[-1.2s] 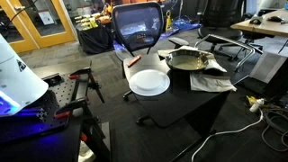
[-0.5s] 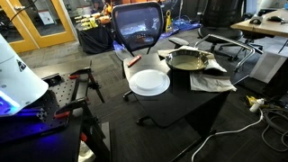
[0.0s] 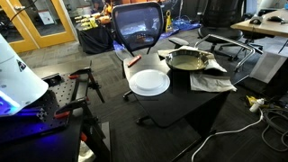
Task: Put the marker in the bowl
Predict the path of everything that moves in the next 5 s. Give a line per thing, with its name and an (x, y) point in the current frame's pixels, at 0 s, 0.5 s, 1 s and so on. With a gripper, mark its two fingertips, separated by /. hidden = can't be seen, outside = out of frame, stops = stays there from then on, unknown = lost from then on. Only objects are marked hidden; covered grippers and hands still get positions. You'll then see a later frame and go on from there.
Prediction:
black robot gripper: outside outside (112, 22)/(130, 20) (113, 25)/(131, 23) (114, 29)/(132, 27) (119, 37)/(135, 35) (124, 46)/(139, 45) (128, 55)/(142, 53) (130, 58)/(143, 58) (133, 59)/(142, 59) (137, 56)/(141, 57)

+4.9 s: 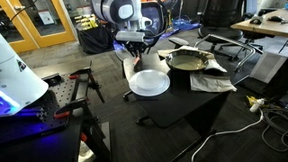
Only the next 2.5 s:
red marker: (137, 59) (150, 43) (166, 31) (177, 33) (182, 42) (184, 56)
black robot gripper: (135, 59)/(140, 59) (150, 40)/(154, 41) (167, 27)/(170, 29) (179, 28)/(182, 30) (185, 38)/(188, 40) (186, 49)/(191, 49)

